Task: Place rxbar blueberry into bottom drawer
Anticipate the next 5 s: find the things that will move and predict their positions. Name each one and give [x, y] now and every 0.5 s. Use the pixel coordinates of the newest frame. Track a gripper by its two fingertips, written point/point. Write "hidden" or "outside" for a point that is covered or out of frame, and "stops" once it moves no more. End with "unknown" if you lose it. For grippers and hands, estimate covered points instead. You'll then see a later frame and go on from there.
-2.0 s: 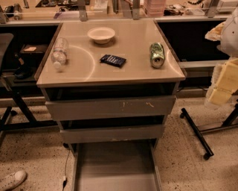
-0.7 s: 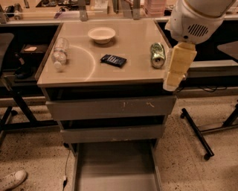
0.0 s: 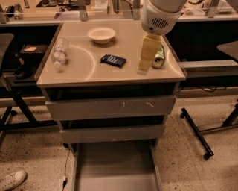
robot gripper with yellow fingers: [141, 73]/[144, 21] [137, 72]/[140, 22] [125, 68]/[129, 26] [113, 62]/[119, 28] [112, 64]/[117, 31] [110, 65]/[115, 34] [110, 66]/[114, 36] [112, 68]/[116, 40] [113, 70]/[117, 43] [114, 69]/[116, 50] [115, 66]/[116, 56]

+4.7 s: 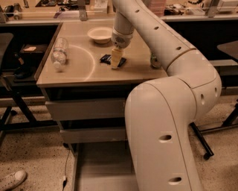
dark blue rxbar packet: [113, 61] [113, 60] [113, 60] [113, 61] [115, 68] [117, 74] [121, 78] [125, 89] [127, 101] [128, 115] [130, 132]
robot gripper with yellow fingers: [114, 68]/[116, 53] [115, 65]/[116, 57] [115, 64]/[116, 58] [115, 64]/[116, 58] [117, 71]/[118, 65] [119, 78]/[120, 71] [123, 82]/[124, 75] [126, 94]/[128, 86] [127, 106]/[129, 98] [128, 121]/[130, 112] [130, 138]/[131, 130]

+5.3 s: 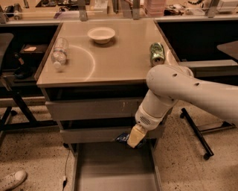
dark blue rxbar packet: [131, 141] [128, 148] [124, 156] [123, 159] [122, 163] [120, 165] [118, 168] [116, 171] [112, 174] [110, 175] [109, 172]
robot gripper with yellow fingers: [131, 146]/[132, 138] [129, 154]/[130, 146] [125, 162]/[126, 155] [124, 165]/[125, 158] [123, 168]/[124, 161] [121, 170]/[122, 164] [119, 173]/[120, 167] [116, 175]/[117, 169] [112, 177]/[113, 172] [110, 177]/[111, 172] [108, 175]/[109, 170]

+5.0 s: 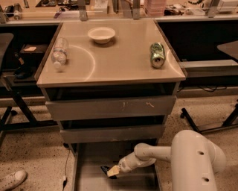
dark blue rxbar packet: [109, 172] [111, 170] [112, 169] [113, 170] [113, 169] [114, 173] stops
robot gripper with yellow fingers: [108, 175]/[109, 170] [110, 173]/[111, 169] [111, 172]/[112, 167] [112, 172]/[113, 168] [112, 172]/[113, 168] [111, 171]/[113, 166] [107, 172]/[111, 160] [110, 170]/[114, 159] [120, 164]/[123, 155] [129, 157]/[131, 152] [133, 155]/[134, 150]

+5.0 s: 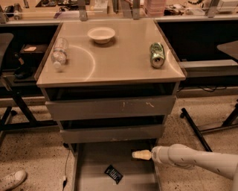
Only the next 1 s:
robot gripper with yellow fingers: [133, 155]/[134, 150] [146, 150]/[147, 146] [174, 145]/[176, 145]

